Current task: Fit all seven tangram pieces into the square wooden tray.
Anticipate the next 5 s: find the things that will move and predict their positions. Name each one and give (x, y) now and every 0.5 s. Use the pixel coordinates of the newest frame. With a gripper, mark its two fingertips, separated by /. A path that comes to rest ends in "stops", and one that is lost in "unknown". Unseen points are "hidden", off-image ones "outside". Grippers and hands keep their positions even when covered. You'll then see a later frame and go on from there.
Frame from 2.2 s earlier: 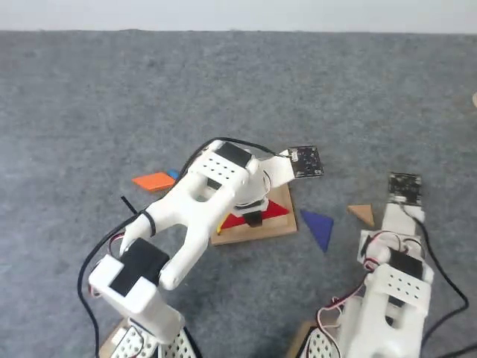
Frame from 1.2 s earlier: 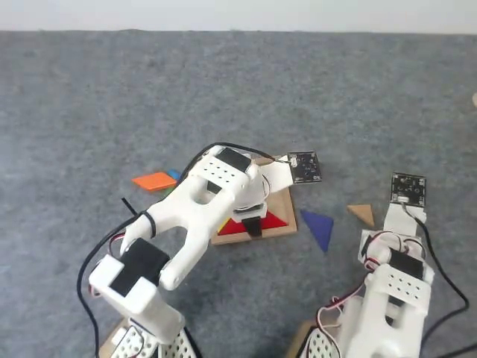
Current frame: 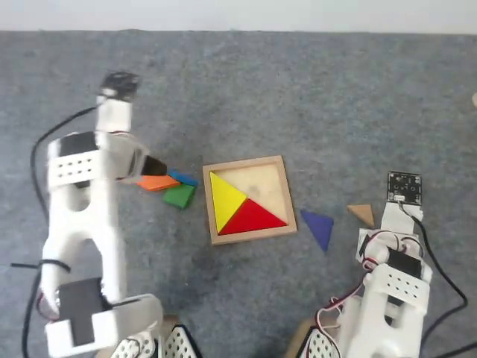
orange parallelogram: (156, 181) (155, 181) (155, 182) (150, 182) (148, 197) (174, 205) (155, 206) (133, 219) (127, 227) (128, 227) (118, 223)
left gripper: (165, 170)/(133, 172) (166, 183)/(140, 173) (166, 192)/(146, 175) (155, 190)/(144, 175) (150, 205)/(142, 188) (173, 212)/(170, 196) (159, 211)/(150, 198) (139, 210)/(122, 201) (135, 216)/(114, 208) (141, 228)/(118, 216) (133, 223)/(111, 212)

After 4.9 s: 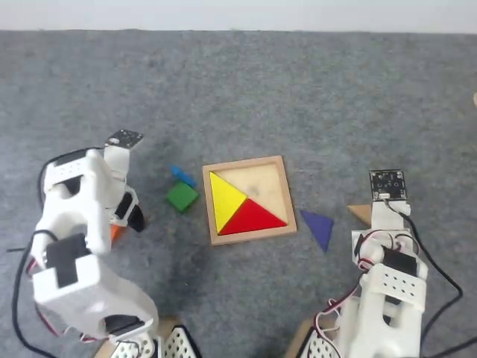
orange parallelogram: (124, 227) (93, 204) (110, 210) (110, 210) (110, 208) (108, 205) (108, 204) (109, 203) (110, 202) (129, 189) (203, 171)
left gripper: (140, 230)/(117, 218) (107, 198)/(89, 189) (97, 196)/(81, 186) (106, 226)/(89, 210) (118, 232)/(97, 206) (112, 223)/(96, 203) (116, 211)/(98, 199) (120, 205)/(100, 197) (120, 206)/(101, 196) (136, 193)/(121, 182) (206, 177)/(198, 162)

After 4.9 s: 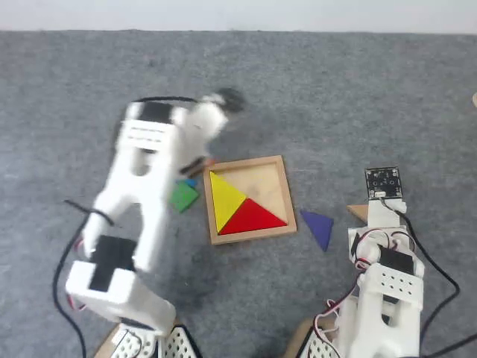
orange parallelogram: (193, 169) (244, 181) (278, 189) (275, 192) (274, 193) (272, 194) (264, 164) (257, 164) (251, 173) (247, 179) (246, 178)
left gripper: (198, 173)/(187, 160) (239, 191)/(239, 173) (267, 203)/(274, 182) (264, 203)/(274, 185) (263, 203)/(274, 186) (261, 203)/(275, 189) (261, 174)/(263, 157) (258, 173)/(255, 155) (254, 181)/(249, 164) (252, 186)/(246, 170) (251, 185)/(244, 169)

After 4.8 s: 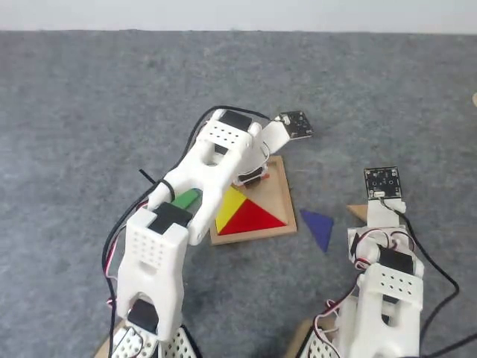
red large triangle: (250, 219) (251, 219) (252, 218) (252, 218) (252, 218) (252, 217) (251, 216) (252, 207) (253, 202) stops
orange parallelogram: (247, 179) (244, 177) (242, 177) (243, 177) (245, 177) (246, 176) (247, 173) hidden hidden (227, 162) (227, 162)
square wooden tray: (250, 200) (249, 199) (249, 198) (249, 198) (249, 198) (249, 198) (249, 197) (246, 190) (245, 185) stops
yellow large triangle: (225, 201) (224, 201) (224, 201) (224, 201) (224, 201) (224, 201) (224, 199) (224, 194) (223, 190) stops
left gripper: (253, 186)/(246, 170) (249, 183)/(242, 168) (247, 181)/(241, 166) (236, 178)/(229, 162) (225, 174)/(217, 159) (229, 175)/(220, 159) (256, 183)/(246, 165) (250, 179)/(242, 160) (240, 177)/(232, 157) (230, 166)/(220, 148) (206, 167)/(192, 156)
right gripper: (390, 251)/(373, 251) (390, 251)/(373, 251) (390, 251)/(373, 251) (390, 251)/(373, 251) (390, 251)/(373, 251) (390, 251)/(373, 251) (390, 251)/(373, 251) (390, 251)/(373, 251) (390, 251)/(373, 251) (390, 251)/(373, 251) (389, 239)/(372, 241)

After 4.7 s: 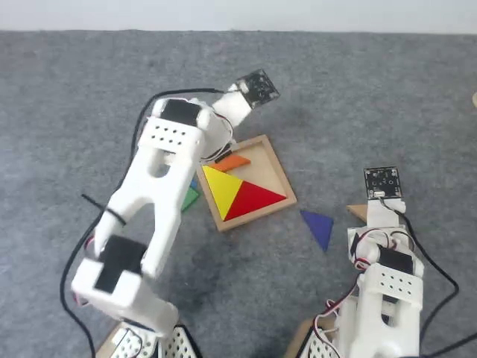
left gripper: (224, 158)/(214, 142) (194, 173)/(177, 165) (164, 189)/(139, 188) (146, 198)/(117, 201) stops
right gripper: (390, 251)/(373, 251) (389, 231)/(372, 234) (387, 211)/(370, 216) (385, 201)/(367, 211) (380, 206)/(365, 222) (378, 207)/(365, 226) (376, 207)/(365, 228) (375, 208)/(364, 228) (372, 203)/(362, 221) (373, 204)/(364, 219) (373, 204)/(361, 216)

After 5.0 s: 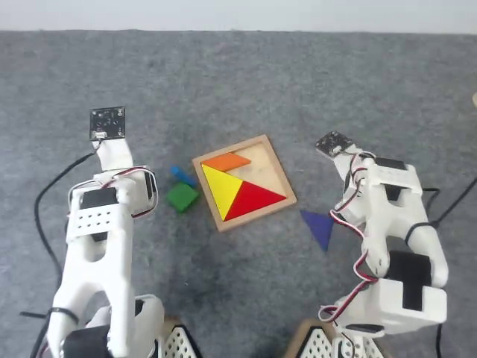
right gripper: (373, 204)/(361, 216) (326, 188)/(317, 202) (278, 172)/(274, 187) (249, 162)/(247, 178) (248, 161)/(245, 178) (246, 161)/(244, 178) (251, 155)/(247, 171) (267, 140)/(256, 154) (267, 141)/(254, 154) (255, 153)/(244, 165) (253, 156)/(242, 168)

